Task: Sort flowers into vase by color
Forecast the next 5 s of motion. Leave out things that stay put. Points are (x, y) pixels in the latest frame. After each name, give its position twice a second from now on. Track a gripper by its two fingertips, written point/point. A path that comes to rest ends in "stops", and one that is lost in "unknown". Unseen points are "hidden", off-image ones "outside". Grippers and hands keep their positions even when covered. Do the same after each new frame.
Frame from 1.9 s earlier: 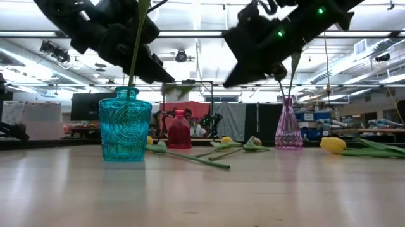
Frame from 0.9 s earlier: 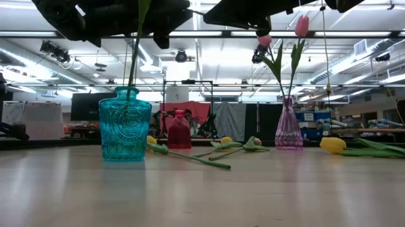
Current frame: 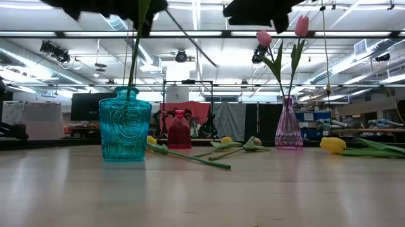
teal glass vase: (125, 126) (125, 126) (125, 126) (123, 126) (116, 125) (109, 125) (101, 124) stops
red tulip: (177, 24) (132, 27) (120, 27) (118, 40) (120, 48) (119, 49) stops
red tulip: (136, 54) (136, 54) (136, 54) (134, 54) (129, 54) (123, 54) (116, 54) stops
yellow tulip: (368, 149) (368, 149) (368, 149) (368, 149) (368, 149) (368, 149) (368, 149) (368, 149) (368, 149) (368, 149) (339, 141)
robot's left gripper: (165, 4)/(164, 4) outside outside (124, 14)/(123, 13) (122, 37)/(120, 36) (121, 44)/(107, 34) (125, 37)/(114, 29) (144, 37)/(139, 32) (143, 32)/(138, 27) (133, 34)/(128, 28) (134, 37)/(130, 31)
robot's right gripper: (224, 15)/(229, 23) (234, 31)/(240, 35) (243, 46)/(249, 50) (241, 44)/(247, 48) (242, 44)/(248, 49) (241, 44)/(247, 49) (249, 60)/(254, 65) (336, 120)/(342, 121) outside outside (395, 155)/(395, 154)

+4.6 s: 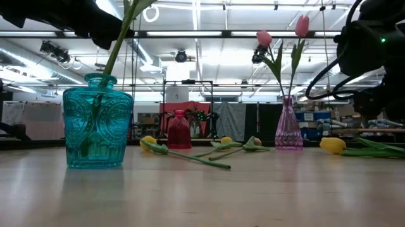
yellow tulip: (368, 149) (318, 122) (229, 45) (195, 31) (176, 32) (176, 33) (174, 42) (175, 56) (176, 78) (174, 94) (177, 95)
robot's left gripper: (133, 34)/(128, 28) (136, 38)/(131, 33) (150, 42)/(147, 37) (169, 51)/(167, 47) (177, 55)/(175, 52) (179, 47)/(179, 47) (171, 56)/(171, 56) (177, 71)/(177, 71) (176, 90)/(177, 89) (164, 88)/(166, 85) (146, 79)/(148, 75)
robot's right gripper: outside (372, 144)/(373, 144) (224, 42)/(224, 43) (190, 40)/(191, 41) (174, 34)/(175, 35) (175, 37)/(176, 39) (197, 29)/(200, 34) (198, 28)/(201, 33) (202, 35)/(205, 40) (207, 70)/(211, 73) (186, 124)/(191, 126)

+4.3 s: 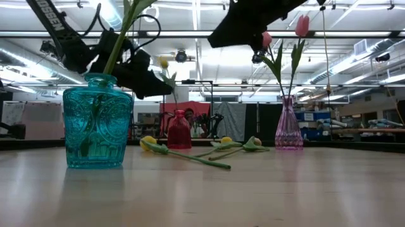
yellow tulip: (173, 94) (176, 95) (179, 96) (182, 97) stops
yellow tulip: (176, 153) (176, 153) (176, 153) (176, 154) (166, 154) (190, 134) (214, 128) (223, 142) (223, 129) (210, 78) (197, 26)
robot's left gripper: (171, 92)/(172, 89) (152, 86)/(154, 83) (146, 77)/(147, 72) (146, 78)/(147, 73) (145, 81)/(147, 76) (145, 81)/(147, 76) (147, 68)/(144, 60) (146, 71)/(144, 62) (146, 74)/(144, 65) (145, 71)/(142, 62) (163, 60)/(159, 49)
robot's right gripper: (209, 42)/(212, 47) (192, 105)/(197, 108) (187, 146)/(194, 144) (190, 154)/(197, 153) (198, 164)/(202, 163) (230, 136)/(230, 135) (249, 65)/(250, 65) (228, 116)/(232, 116) (216, 153)/(222, 152) (218, 116)/(218, 116) (191, 21)/(192, 22)

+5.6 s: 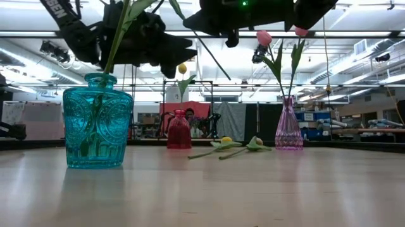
yellow tulip: (190, 26) (189, 26) (189, 26) (190, 25) (190, 11) (187, 62) (184, 113) (184, 113) (224, 124) (244, 33) (260, 63)
robot's left gripper: (196, 52)/(191, 43) (197, 38)/(192, 29) (197, 35)/(196, 32) (195, 32)/(195, 32) (192, 49)/(192, 49) (185, 59)/(185, 58) (184, 55)/(184, 54) (183, 58)/(183, 57) (182, 63)/(182, 63) (182, 60)/(181, 59) (186, 49)/(184, 47)
robot's right gripper: (185, 23)/(186, 24) (184, 21)/(185, 22) (184, 21)/(185, 22) (182, 14)/(185, 19) (191, 9)/(195, 15) (212, 53)/(217, 57) (209, 93)/(212, 96) (179, 106)/(183, 103) (198, 119)/(197, 116) (220, 22)/(221, 22) (235, 30)/(236, 32)

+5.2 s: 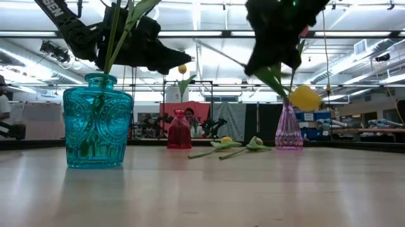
yellow tulip: (267, 76) (258, 91) (233, 93) (225, 90) (222, 90) (218, 86) (215, 78) (212, 61) (201, 40) (186, 37) (186, 47)
robot's left gripper: (190, 59)/(189, 57) (193, 68)/(192, 74) (197, 79)/(194, 88) (202, 78)/(200, 88) (204, 74)/(202, 85) (205, 72)/(203, 80) (203, 78)/(203, 79) (203, 78)/(203, 79) (201, 43)/(201, 43) (188, 43)/(188, 43) (186, 48)/(186, 48)
robot's right gripper: (245, 72)/(247, 73) (241, 91)/(242, 93) (214, 90)/(216, 92) (208, 85)/(210, 87) (207, 86)/(209, 89) (202, 78)/(203, 81) (200, 76)/(202, 81) (210, 30)/(214, 43) outside (252, 7)/(255, 20) (256, 23)/(258, 36)

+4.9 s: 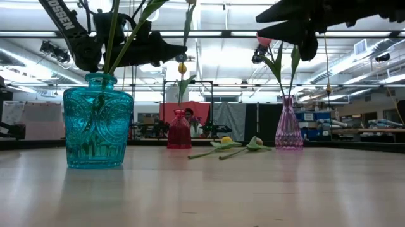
yellow tulip: (185, 45) (187, 53) (189, 63) (192, 76) (194, 86) stops
pink tulip: (249, 148) (249, 148) (249, 148) (249, 148) (249, 148) (249, 148) (245, 148) (241, 143) (249, 102) (231, 46) (211, 10)
yellow tulip: (219, 146) (219, 146) (219, 146) (219, 146) (219, 146) (219, 146) (217, 147) (213, 147) (201, 146) stops
robot's left gripper: (186, 48)/(186, 48) (186, 53)/(186, 53) (186, 70)/(187, 69) (183, 90)/(184, 88) (178, 107)/(179, 105) (184, 101)/(184, 98) (189, 86)/(189, 84) (178, 95)/(178, 93) (179, 87)/(178, 84) (188, 57)/(186, 51) (187, 11)/(182, 3)
robot's right gripper: (256, 21)/(257, 34) (255, 22)/(257, 35) (255, 23)/(257, 34) (256, 23)/(257, 35) (251, 67)/(254, 75) (236, 130)/(245, 130) (238, 142)/(249, 142) (243, 155)/(244, 155) (255, 92)/(255, 92) (246, 37)/(246, 37) (195, 1)/(195, 1)

